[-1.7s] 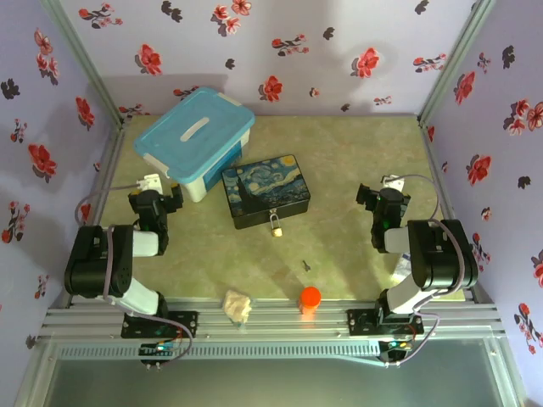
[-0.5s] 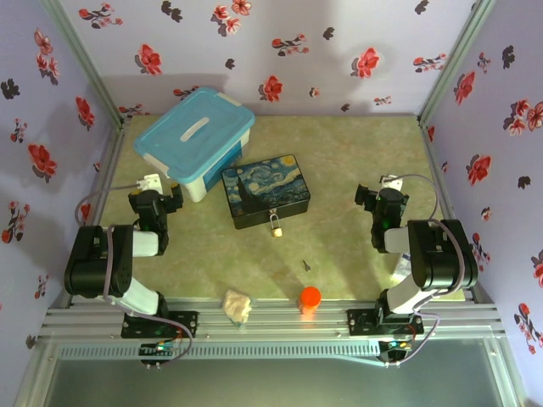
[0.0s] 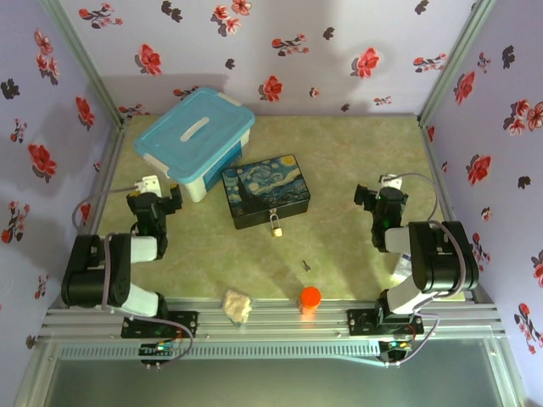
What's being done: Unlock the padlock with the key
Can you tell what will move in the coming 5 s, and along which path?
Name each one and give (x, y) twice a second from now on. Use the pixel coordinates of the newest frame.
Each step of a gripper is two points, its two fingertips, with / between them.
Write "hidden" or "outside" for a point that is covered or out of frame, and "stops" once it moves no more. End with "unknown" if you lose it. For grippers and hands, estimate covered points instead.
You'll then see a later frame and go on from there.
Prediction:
small metal key: (306, 265) (306, 265) (306, 265) (306, 265) hidden hidden hidden hidden hidden (291, 254) hidden
robot's left gripper: (141, 192)/(171, 186) (129, 189)/(158, 177) (191, 203)/(215, 196) (216, 216)/(239, 214) (218, 223)/(241, 221) (218, 226)/(241, 224) (220, 226)/(243, 224) (230, 225)/(248, 219) (238, 226)/(254, 218) stops
robot's right gripper: (366, 186)/(394, 192) (371, 170)/(400, 179) (321, 210)/(343, 211) (304, 251)/(315, 248) (304, 267)/(313, 264) (309, 266)/(310, 266) (300, 256)/(300, 256) (292, 243)/(292, 243) (289, 243)/(289, 243) (294, 255)/(302, 253) (292, 255)/(301, 251)

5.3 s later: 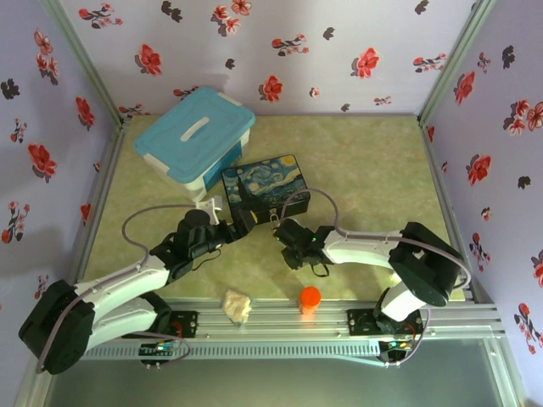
small metal key: hidden hidden hidden (260, 212) (254, 215) (254, 218) (256, 220) (257, 210) (258, 200) (259, 190) (259, 188)
robot's left gripper: (239, 225)/(255, 217) (236, 224)/(253, 216) (241, 225)/(256, 217) (249, 223)/(252, 203) (255, 224)/(256, 202) (254, 218)/(256, 211) (256, 216)/(256, 215) (256, 211)/(256, 211) (254, 181)/(254, 181) (257, 178)/(257, 178) (259, 176)/(259, 176)
robot's right gripper: (292, 257)/(299, 253) (293, 257)/(293, 257) (286, 244)/(286, 244) (271, 219)/(271, 219) (255, 216)/(255, 216) (254, 221)/(254, 221) (259, 222)/(259, 222) (257, 221)/(278, 214) (266, 200)/(279, 193) (261, 199)/(265, 192) (260, 194)/(263, 189)

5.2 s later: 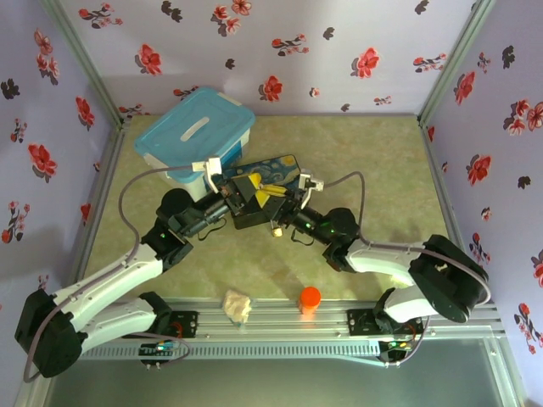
small metal key: (260, 187) (260, 186) (261, 189) (262, 192) (262, 193) (259, 189) (254, 183) (250, 178) (248, 177) (255, 182) (275, 197)
robot's left gripper: (260, 175)/(260, 175) (260, 175)/(260, 175) (259, 178)/(263, 178) (258, 181)/(263, 181) (259, 182)/(262, 182) (261, 181)/(261, 181) (251, 172)/(251, 172) (247, 170)/(247, 170) (246, 170)/(246, 170) (239, 174)/(244, 170) (236, 188)/(256, 182)
robot's right gripper: (259, 192)/(261, 188) (259, 189)/(259, 189) (261, 193)/(261, 193) (259, 196)/(259, 196) (258, 198)/(258, 198) (257, 197)/(262, 193) (256, 189)/(259, 186) (249, 181)/(251, 179) (247, 182)/(247, 181) (254, 186)/(254, 186) (278, 195)/(278, 195)

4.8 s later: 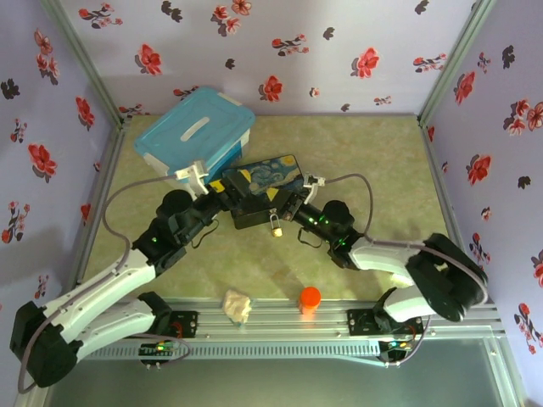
small metal key: (266, 190) (289, 206) hidden (309, 235) (301, 240) (298, 239) (296, 238) (302, 237) (300, 235) (296, 235) (295, 234)
robot's left gripper: (232, 178)/(247, 172) (247, 215)/(268, 211) (262, 226)/(283, 228) (275, 227)/(285, 227) (279, 228)/(283, 228) (279, 229)/(283, 228) (281, 228)/(284, 227) (283, 225)/(284, 224) (283, 224)/(284, 223) (283, 222)/(284, 222) (281, 219)/(282, 219)
robot's right gripper: (270, 191)/(270, 191) (293, 210)/(293, 210) (304, 226)/(304, 226) (313, 238)/(313, 238) (300, 241)/(300, 241) (298, 237)/(298, 237) (299, 239)/(299, 239) (297, 239)/(297, 239) (300, 232)/(300, 232) (295, 231)/(295, 231) (297, 235)/(297, 235)

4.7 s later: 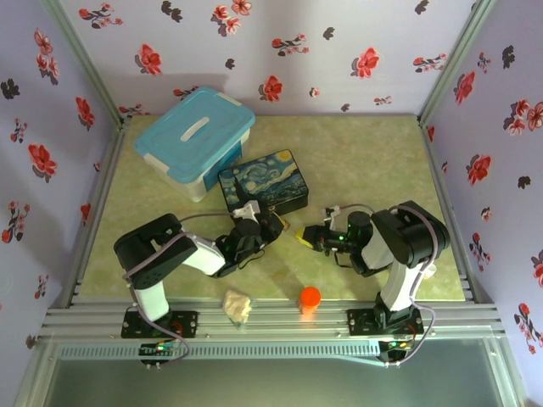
brass padlock: (281, 220) (281, 219) (281, 219) (282, 218) (282, 218) (282, 217) (283, 214) (283, 212) (281, 209) stops
small metal key: (295, 235) (295, 233) (294, 230) (293, 229) (294, 230) (292, 226) (293, 223) (292, 220) stops
robot's left gripper: (281, 221)/(282, 220) (281, 219)/(282, 218) (282, 219)/(283, 218) (282, 219)/(283, 218) (283, 219)/(283, 218) (283, 217)/(284, 217) (284, 216)/(284, 215) (284, 213)/(285, 212) (282, 211)/(283, 211) stops
robot's right gripper: (297, 234)/(297, 234) (296, 232)/(296, 232) (295, 228)/(295, 228) (297, 233)/(297, 233) (296, 230)/(296, 230) (295, 229)/(295, 229) (295, 226)/(295, 226) (295, 222)/(295, 222) (292, 222)/(292, 222) stops

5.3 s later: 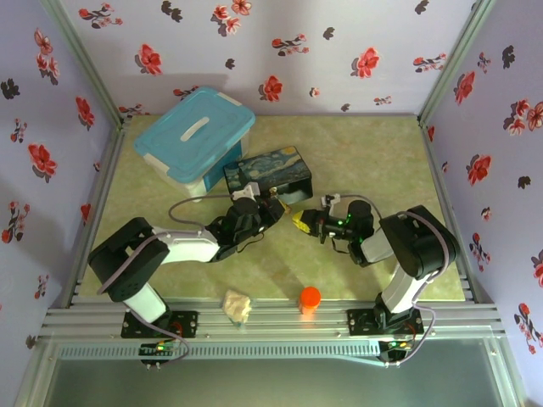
Starry Night tin box: (267, 179) (267, 176) (266, 173) (269, 178) (274, 181) (279, 183) (282, 186) (286, 190) stops
brass padlock: (283, 204) (283, 203) (281, 198) (281, 198) (283, 202) (286, 207) (289, 216) (290, 226) stops
small metal key: (292, 215) (292, 213) (289, 208) (290, 208) (291, 211) (294, 215) (296, 229) (298, 248) (298, 248) hidden hidden
robot's left gripper: (284, 206)/(285, 206) (284, 205)/(285, 205) (282, 199)/(283, 199) (282, 201)/(282, 200) (285, 204)/(285, 203) (288, 211)/(289, 210) (291, 221)/(292, 220) (290, 226)/(291, 226) (289, 226)/(294, 224) (277, 232)/(287, 228) (268, 232)/(278, 228)
robot's right gripper: (294, 218)/(294, 218) (292, 217)/(292, 217) (289, 211)/(289, 211) (289, 212)/(289, 212) (292, 209)/(292, 211) (297, 216)/(297, 216) (299, 210)/(299, 213) (300, 216)/(302, 219) (303, 217)/(310, 218) (297, 241)/(305, 236) (291, 253)/(298, 250)

